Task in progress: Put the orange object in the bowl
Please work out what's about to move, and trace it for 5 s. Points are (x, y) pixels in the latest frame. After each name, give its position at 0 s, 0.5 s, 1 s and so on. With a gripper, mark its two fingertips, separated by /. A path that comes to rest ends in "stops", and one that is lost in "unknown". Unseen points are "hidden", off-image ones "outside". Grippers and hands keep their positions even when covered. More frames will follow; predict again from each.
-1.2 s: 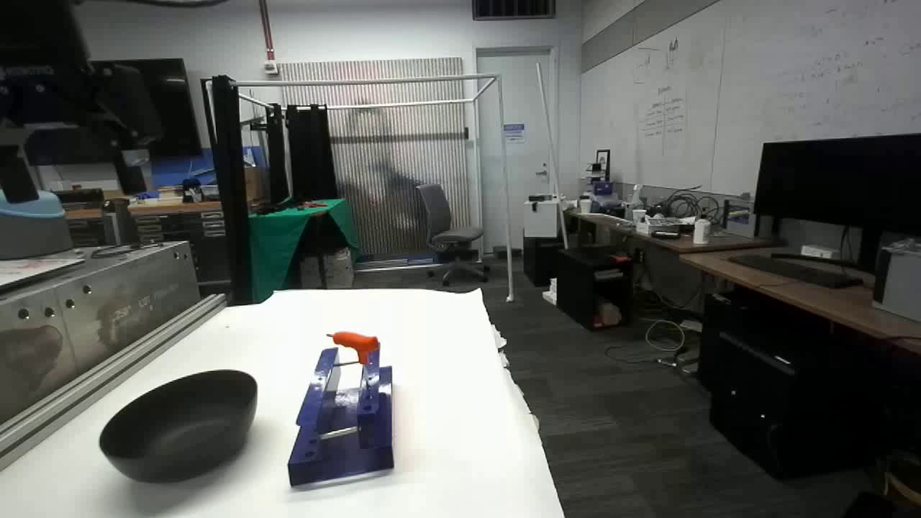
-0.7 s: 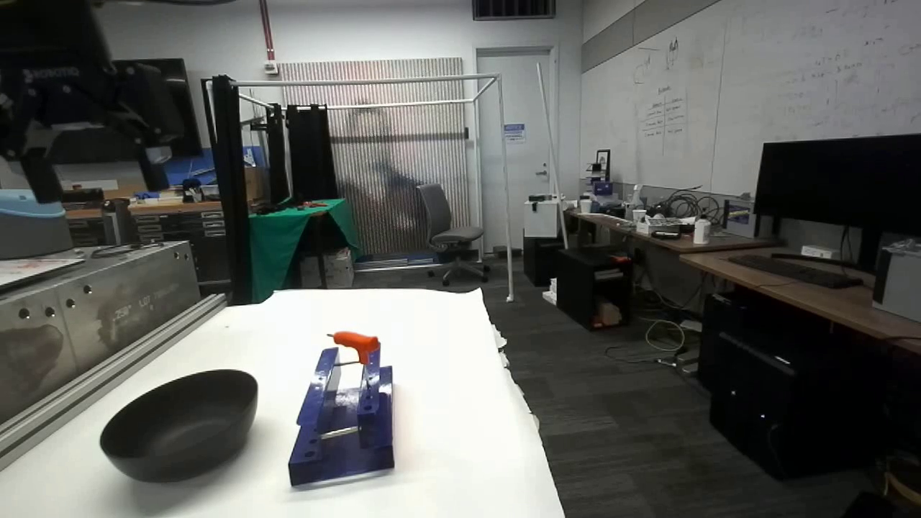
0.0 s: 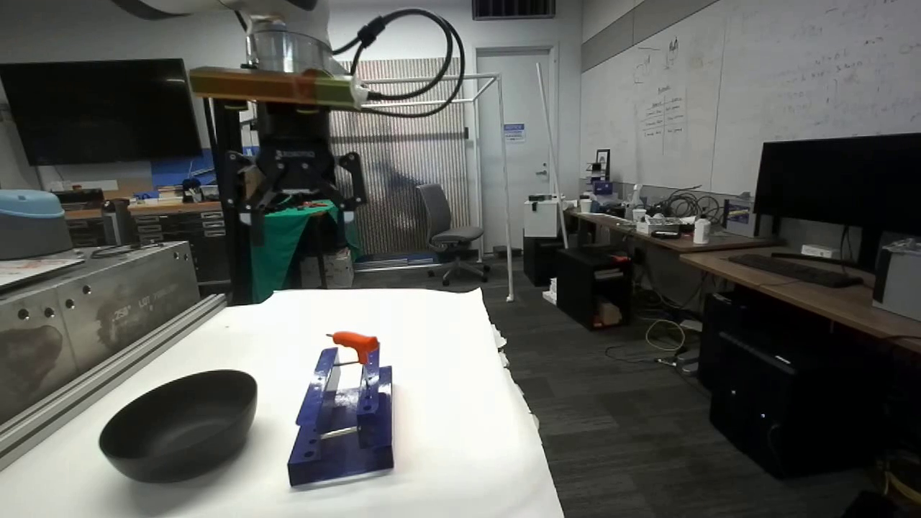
orange T-handle hex key: (358, 358) (358, 358) (358, 358) (358, 358) (360, 358) (362, 358) (365, 335) (308, 270) (222, 250) (219, 322) (236, 357)
gripper: (341, 245)/(264, 247) (365, 285)/(293, 283) (373, 309)/(302, 307) (392, 325)/(324, 323) (392, 339)/(326, 338) (378, 350)/(344, 350) (373, 335)/(357, 335) (322, 234)/(305, 231) (235, 236)/(221, 229) (244, 319)/(234, 312) (256, 345)/(245, 337)

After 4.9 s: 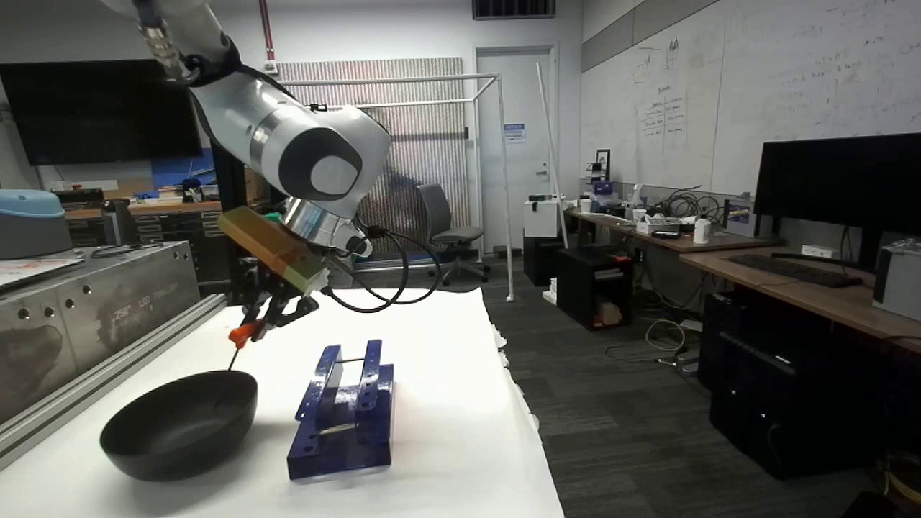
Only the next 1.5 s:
orange T-handle hex key: (236, 353) (236, 369) (219, 391) (230, 399)
gripper: (255, 341)/(245, 333) (254, 359)/(243, 351) (246, 380)/(227, 364) (265, 368)/(223, 331)

